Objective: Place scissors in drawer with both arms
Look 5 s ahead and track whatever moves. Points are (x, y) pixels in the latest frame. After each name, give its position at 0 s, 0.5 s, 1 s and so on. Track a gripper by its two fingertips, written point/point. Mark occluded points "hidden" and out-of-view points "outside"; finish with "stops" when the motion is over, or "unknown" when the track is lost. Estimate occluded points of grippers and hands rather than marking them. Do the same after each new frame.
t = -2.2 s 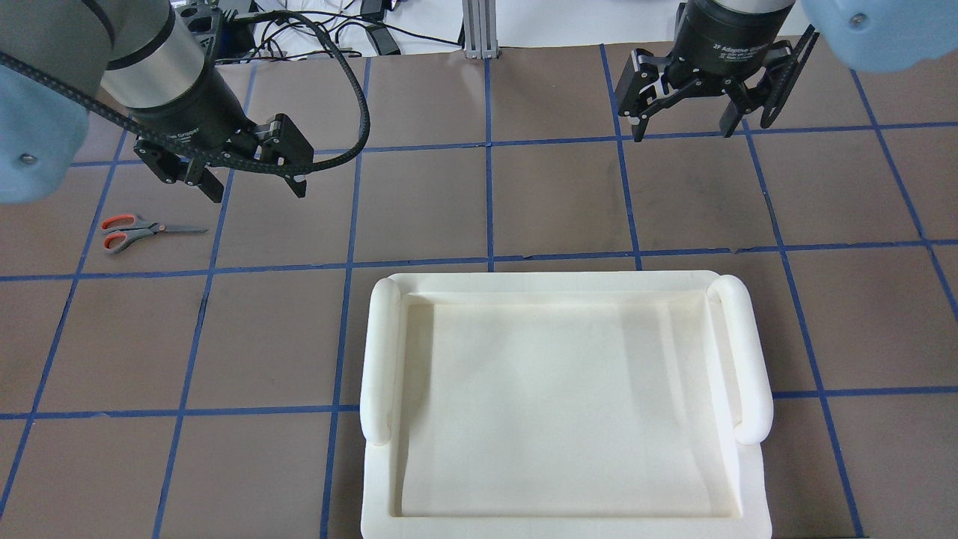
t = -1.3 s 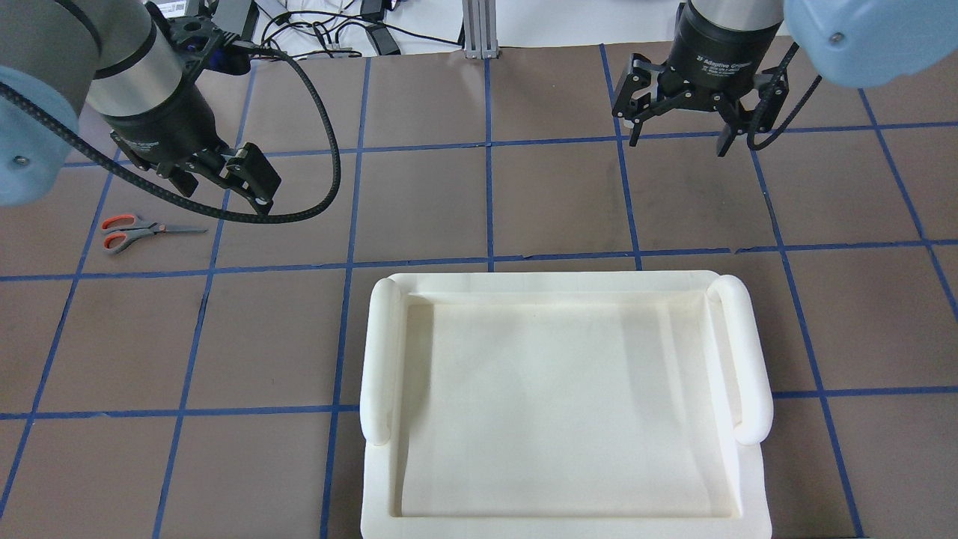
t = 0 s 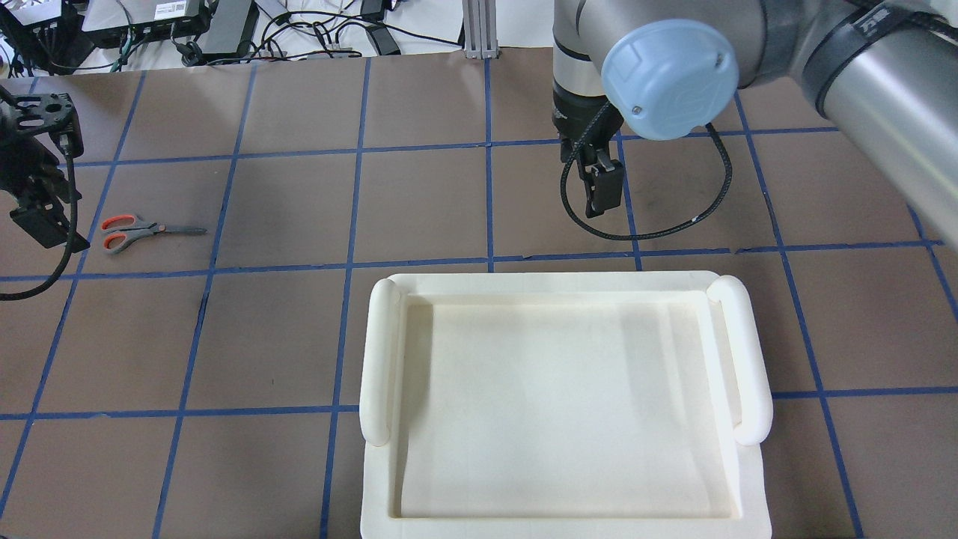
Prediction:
robot's left gripper: (79, 203)/(87, 248) (97, 191)/(98, 237) (116, 193)/(113, 238) (131, 198)/(122, 243) (141, 202)/(129, 245) (149, 209)/(136, 251) (153, 214)/(141, 251) (154, 222)/(146, 246) stops
robot's right gripper: (573, 161)/(597, 212) (534, 195)/(548, 244) (525, 217)/(533, 263) (528, 238)/(534, 282) (531, 250)/(536, 292) (532, 258)/(536, 298) (528, 264)/(531, 304) (528, 273)/(531, 311) (529, 278)/(533, 317) (526, 274)/(530, 312) (517, 249)/(524, 289)

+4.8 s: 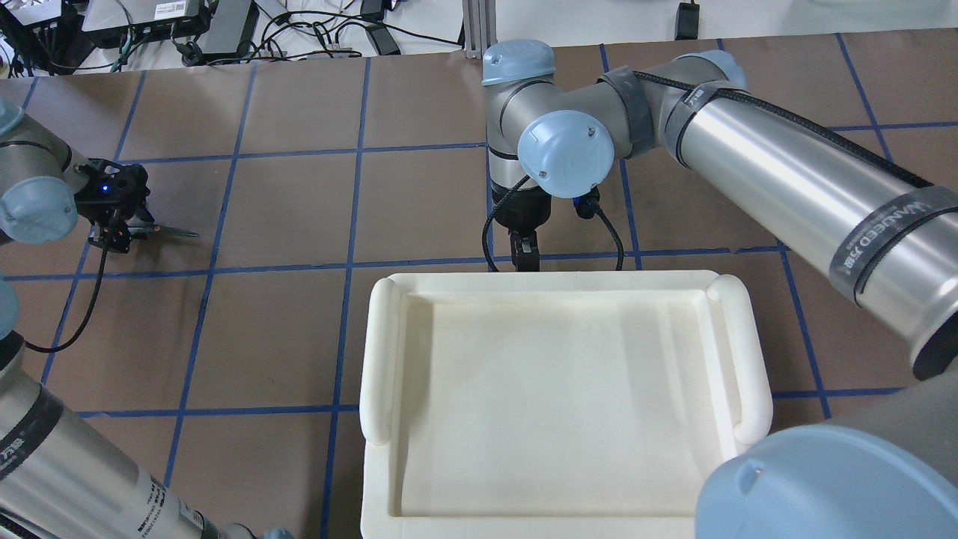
orange-handled scissors: (141, 229) (141, 222) (144, 202) (155, 173) (176, 155) (190, 164) (206, 173) (233, 182) (242, 186) stops
wooden drawer with white handle: hidden (528, 317) (529, 310) (530, 304) (530, 296) (530, 285) (534, 273) (534, 264) (536, 256) stops
robot's left gripper: (154, 223)/(148, 240) (154, 221)/(148, 238) (152, 197)/(144, 216) (154, 159)/(142, 180) (191, 149)/(179, 172) (197, 162)/(182, 186) (221, 169)/(208, 194) (253, 178)/(242, 202) (254, 181)/(247, 205) stops
robot's right gripper: (522, 261)/(527, 300) (512, 236)/(520, 277) (505, 212)/(515, 255) (508, 206)/(521, 248) (508, 195)/(521, 237) (507, 186)/(521, 227) (512, 175)/(525, 215) (511, 167)/(524, 207) (514, 157)/(528, 197) stops

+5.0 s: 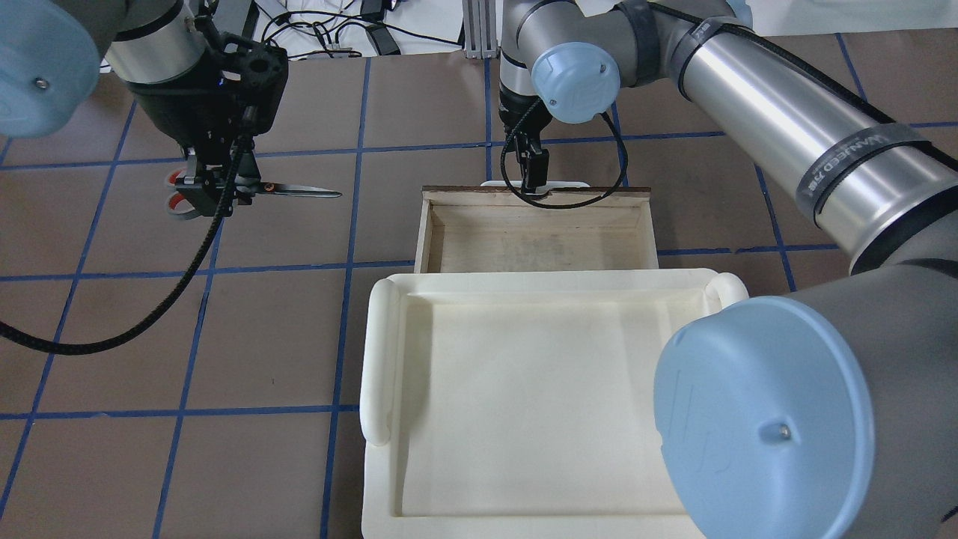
orange-handled scissors: (244, 190) (260, 192) (310, 195) (385, 197) (442, 202) (478, 218) (503, 238) (506, 248) (510, 258) (511, 267) (506, 272)
robot's left gripper: (256, 185)/(248, 209) (259, 185)/(251, 209) (325, 190)/(319, 215) (397, 187)/(393, 211) (447, 195)/(445, 218) (485, 210)/(485, 233) (507, 232)/(506, 254) (511, 243)/(510, 265) (510, 253)/(509, 275) (511, 263)/(510, 285) (511, 254)/(511, 292)
robot's right gripper: (514, 151)/(528, 191) (520, 134)/(540, 176) (569, 103)/(614, 140) (643, 77)/(715, 97) (706, 67)/(789, 75) (709, 69)/(794, 71) (706, 85)/(791, 86) (701, 91)/(786, 91) stops

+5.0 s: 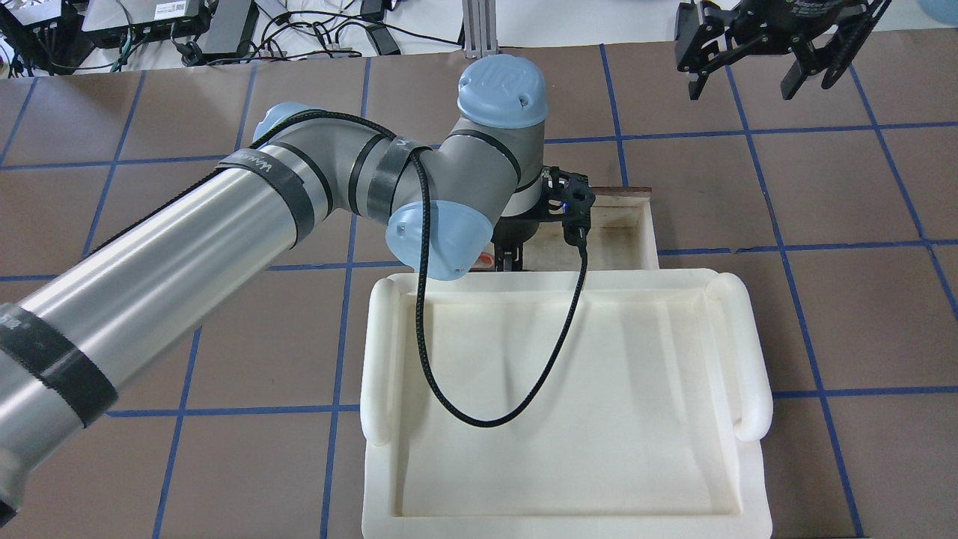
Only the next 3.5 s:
robot's left gripper: (511, 252)/(511, 292) (502, 205)/(503, 262) (409, 159)/(425, 216) (318, 131)/(361, 178) (273, 166)/(345, 180) (243, 188)/(323, 195) (233, 195)/(313, 194) (234, 210)/(313, 210)
robot's right gripper: (695, 93)/(780, 93) (676, 108)/(760, 105) stops

